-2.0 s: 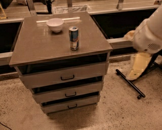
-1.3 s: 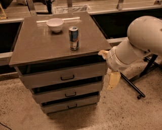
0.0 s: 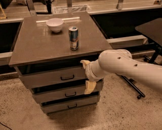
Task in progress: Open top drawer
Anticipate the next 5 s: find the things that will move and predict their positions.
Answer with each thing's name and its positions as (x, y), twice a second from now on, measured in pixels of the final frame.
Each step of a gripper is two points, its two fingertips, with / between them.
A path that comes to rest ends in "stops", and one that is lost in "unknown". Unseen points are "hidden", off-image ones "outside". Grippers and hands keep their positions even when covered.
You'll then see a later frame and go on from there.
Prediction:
grey top drawer: (64, 73) (64, 73) (64, 73) (64, 73) (64, 74) (64, 75) (65, 77) (65, 79) stops
robot gripper with yellow fingers: (81, 61)/(86, 93) (77, 61)/(81, 91) (76, 62)/(79, 89) (75, 64)/(77, 85) (74, 65)/(76, 83) (74, 67)/(77, 84) (75, 72)/(79, 90) (74, 79)/(80, 95) (75, 73)/(81, 91) (74, 70)/(79, 88) (72, 73)/(77, 88)

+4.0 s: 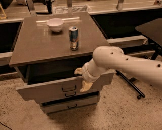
grey top drawer: (65, 80) (65, 80) (65, 80) (65, 80) (66, 82) (66, 86) stops
robot gripper with yellow fingers: (75, 73)/(81, 91) (74, 70)/(79, 88) (72, 73)/(77, 88) (71, 78)/(76, 91) (71, 81)/(79, 97) (73, 88)/(79, 99) (78, 84)/(84, 95) (82, 73)/(89, 87) (77, 73)/(81, 81) (70, 79)/(72, 80) (68, 83)/(69, 85)

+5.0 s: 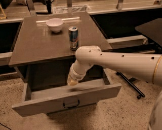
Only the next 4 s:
grey top drawer: (66, 87) (67, 88) (67, 90) (67, 91) (67, 92) stops
robot gripper with yellow fingers: (68, 83)/(69, 85) (68, 90)/(70, 91) (69, 95)/(70, 96) (69, 98)/(71, 100) (70, 97)/(72, 99) (73, 92)/(74, 94) (77, 89)/(79, 91) (80, 87)/(83, 93) (79, 80)/(83, 99)

